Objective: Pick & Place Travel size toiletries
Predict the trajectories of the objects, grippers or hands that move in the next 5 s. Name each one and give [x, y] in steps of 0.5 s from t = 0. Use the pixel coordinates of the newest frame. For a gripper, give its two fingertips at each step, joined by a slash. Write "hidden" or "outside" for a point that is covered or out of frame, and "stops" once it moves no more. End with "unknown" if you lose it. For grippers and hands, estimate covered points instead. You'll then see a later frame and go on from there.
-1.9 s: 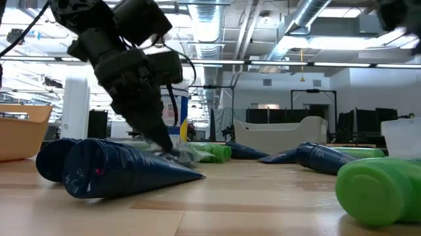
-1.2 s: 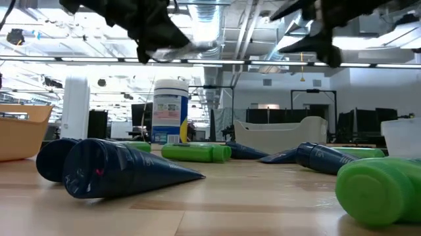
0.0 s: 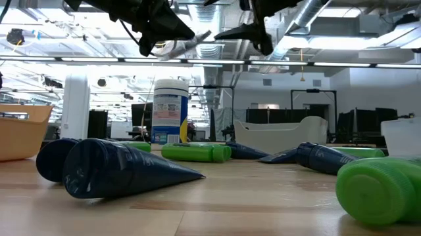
brush in clear plastic bag: [181, 46] [185, 49] [186, 51] [237, 54] [350, 64] [417, 73] hidden hidden hidden hidden hidden
robot's left gripper: [194, 36]/[194, 36] [194, 36]/[194, 36] [195, 37]/[195, 35] [189, 29]/[191, 14] [176, 27]/[180, 12] [176, 32]/[181, 18] [176, 31]/[181, 17] [176, 32]/[181, 18] [176, 32]/[181, 18] [173, 43]/[178, 31] [173, 50]/[178, 38]
robot's right gripper: [205, 8]/[215, 38] [200, 34]/[213, 60] [206, 46]/[207, 49] [241, 44]/[241, 46] [377, 51]/[379, 52] outside outside outside outside outside outside

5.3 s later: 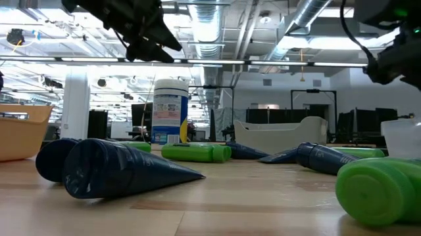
dark blue tube: [118, 146] [118, 146] [118, 146] [118, 146] [119, 146] [120, 146] [126, 124] [94, 48] [28, 19] hidden hidden
robot's left gripper: [174, 61]/[181, 49] [175, 73]/[183, 64] [149, 104]/[160, 97] [131, 138]/[144, 138] [123, 155]/[138, 157] [125, 155]/[135, 156] [133, 141]/[142, 138] [123, 62]/[126, 47] outside outside outside
robot's right gripper: outside outside [363, 81]/[377, 88] [356, 82]/[368, 88] [356, 81]/[366, 88] [354, 81]/[363, 86] [353, 80]/[361, 86] [352, 80]/[360, 85] [347, 77]/[354, 83] [338, 77]/[345, 83] [330, 76]/[338, 83]

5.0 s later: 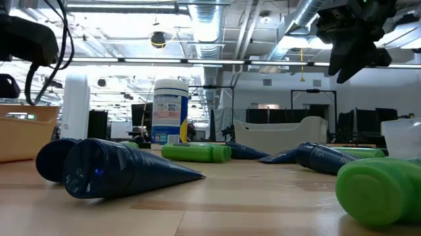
dark blue tube: [78, 161] [78, 161] [78, 161] [78, 161] [78, 161] [78, 161] [85, 160] [113, 154] [138, 112] [121, 53] [18, 36]
robot's left gripper: outside outside outside [146, 66]/[100, 42] [134, 130]/[74, 117] [125, 159]/[44, 153] [126, 178]/[62, 181] [129, 175]/[97, 177] [201, 122]/[190, 123] [161, 44]/[157, 36] [43, 52]/[35, 35]
robot's right gripper: [330, 76]/[338, 83] [329, 75]/[338, 84] [331, 73]/[338, 83] [335, 72]/[341, 82] [343, 70]/[345, 81] [347, 70]/[348, 80] [348, 70]/[348, 80] [348, 70]/[348, 80] [347, 70]/[348, 80] [347, 70]/[347, 79] [344, 69]/[345, 78]

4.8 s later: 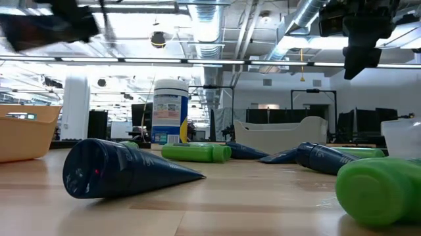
dark blue tube: [38, 31] [4, 61] [1, 108] hidden hidden hidden hidden hidden hidden hidden hidden
dark blue tube: [289, 156] [289, 156] [289, 156] [289, 156] [289, 156] [289, 156] [289, 156] [289, 156] [289, 156] [283, 147] [267, 113]
robot's left gripper: [90, 42]/[84, 27] [1, 94]/outside outside outside/[4, 105] outside outside outside outside outside outside outside
robot's right gripper: [346, 70]/[347, 79] [336, 64]/[336, 73] [333, 62]/[334, 72] [333, 60]/[334, 73] [333, 60]/[334, 74] [319, 65]/[313, 76] [313, 108]/[300, 110] [313, 150]/[296, 147] [320, 166]/[303, 161] [314, 160]/[306, 158] [275, 114]/[270, 115]

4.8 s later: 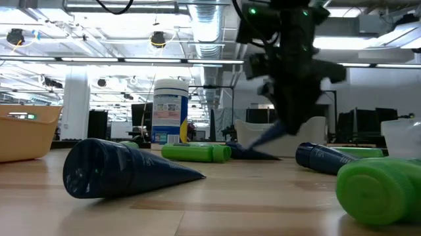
dark blue tube: [274, 132] [257, 84] [272, 97] [259, 79] [214, 7] [212, 1] [212, 1] [213, 2] stops
robot's left gripper: outside outside outside outside [162, 0]/outside outside [189, 12]/outside [196, 11]/outside [203, 9]/[205, 0] [205, 4]/[205, 3] [205, 3]/[205, 2]
robot's right gripper: [291, 135]/[284, 135] [270, 88]/[268, 89] [290, 106]/[290, 106] [270, 83]/[270, 85] [222, 13]/[224, 20] [216, 3]/[219, 8] [216, 5]/[218, 10] [218, 7]/[220, 12] [222, 13]/[225, 18] [223, 14]/[225, 19] [225, 15]/[228, 21]

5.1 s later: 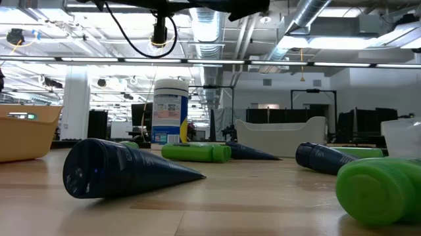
dark blue tube: [212, 4] [161, 5] [84, 22] hidden hidden hidden hidden hidden hidden hidden hidden
robot's left gripper: [204, 1]/[204, 1] [154, 4]/[154, 3] [32, 22]/[32, 21] outside outside outside [61, 36]/[83, 9] [141, 28]/outside [162, 86]/[166, 66] [160, 100]/[152, 85] outside
robot's right gripper: [227, 12]/[230, 20] outside/[261, 1] outside/[265, 10] [259, 15]/[260, 27] [259, 16]/[260, 27] [260, 13]/[260, 25] outside outside outside outside outside

